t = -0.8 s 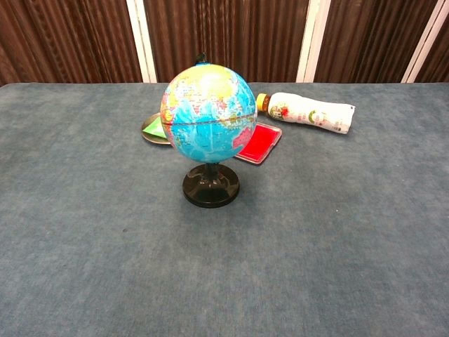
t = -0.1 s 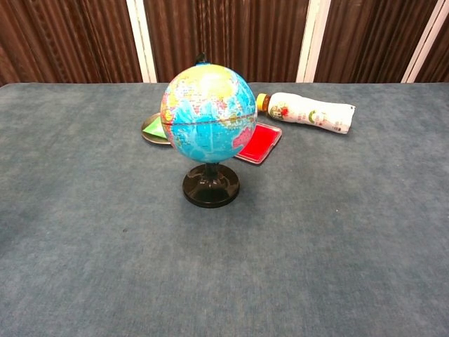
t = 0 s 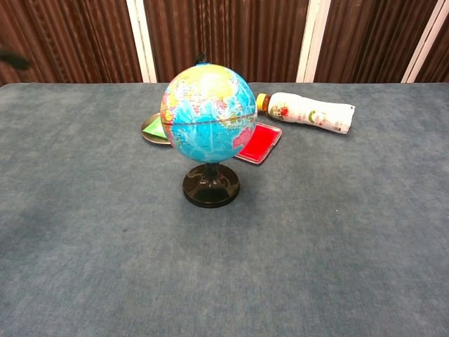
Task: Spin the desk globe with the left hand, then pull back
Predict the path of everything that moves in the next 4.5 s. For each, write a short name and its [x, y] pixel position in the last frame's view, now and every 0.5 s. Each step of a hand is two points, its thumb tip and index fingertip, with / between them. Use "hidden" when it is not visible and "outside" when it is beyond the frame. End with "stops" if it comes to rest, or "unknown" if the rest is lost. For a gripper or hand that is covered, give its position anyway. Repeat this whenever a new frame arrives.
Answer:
left robot hand: [0, 151]/[29, 65] [157, 109]/[201, 27] [225, 96]/[270, 20] [230, 100]/[274, 28] [171, 98]/[212, 28] [202, 98]/[247, 19] [248, 95]/[294, 19] [232, 102]/[271, 34] [164, 100]/[199, 33] [76, 77]/[100, 1]

